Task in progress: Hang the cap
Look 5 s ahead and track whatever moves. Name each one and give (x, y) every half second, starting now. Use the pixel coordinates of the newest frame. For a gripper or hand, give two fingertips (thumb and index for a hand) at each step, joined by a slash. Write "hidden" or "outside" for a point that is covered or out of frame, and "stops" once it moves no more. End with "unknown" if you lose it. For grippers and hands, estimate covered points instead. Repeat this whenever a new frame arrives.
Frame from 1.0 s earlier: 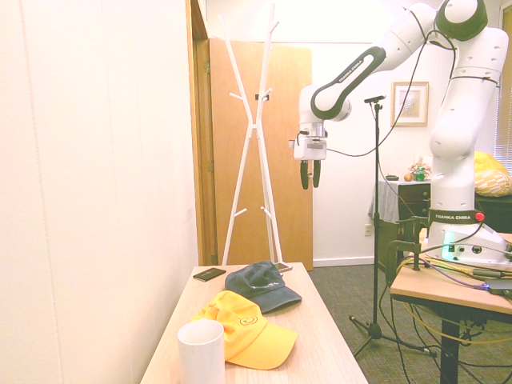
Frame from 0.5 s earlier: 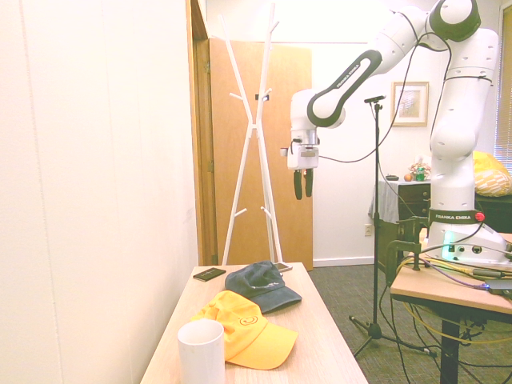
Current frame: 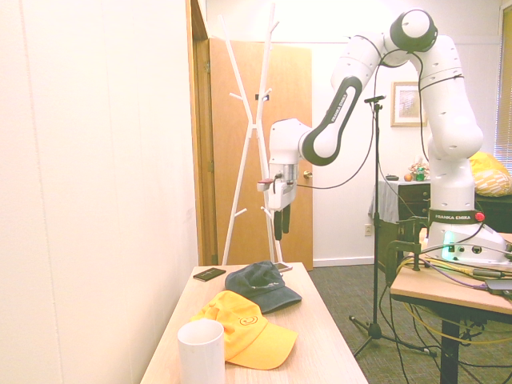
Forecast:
dark blue baseball cap: (262, 286) (262, 286) (260, 286) (260, 286) (260, 285) (260, 284) (264, 259) (261, 212) (258, 162) (258, 120) (258, 86)
robot gripper: (278, 240)/(286, 234) (255, 268)/(264, 258) (250, 272)/(259, 262) (250, 272)/(259, 262) (251, 270)/(258, 264) (253, 268)/(256, 265) (261, 236)/(262, 234) (261, 187)/(263, 185) (259, 142)/(261, 140) (259, 103)/(261, 101) (259, 72)/(261, 70)
human hand: outside outside outside outside outside outside (312, 179)/(317, 182) (323, 183)/(325, 187) outside outside outside

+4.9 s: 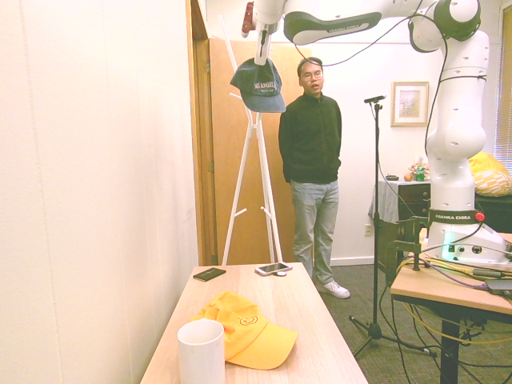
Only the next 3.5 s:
dark blue baseball cap: (258, 86) (258, 90) (259, 106) (260, 119) (265, 122) stops
robot gripper: (259, 71)/(261, 70) (259, 76)/(260, 74) (258, 92)/(260, 90) (259, 106)/(261, 104) (262, 108)/(265, 106) (263, 106)/(266, 103) stops

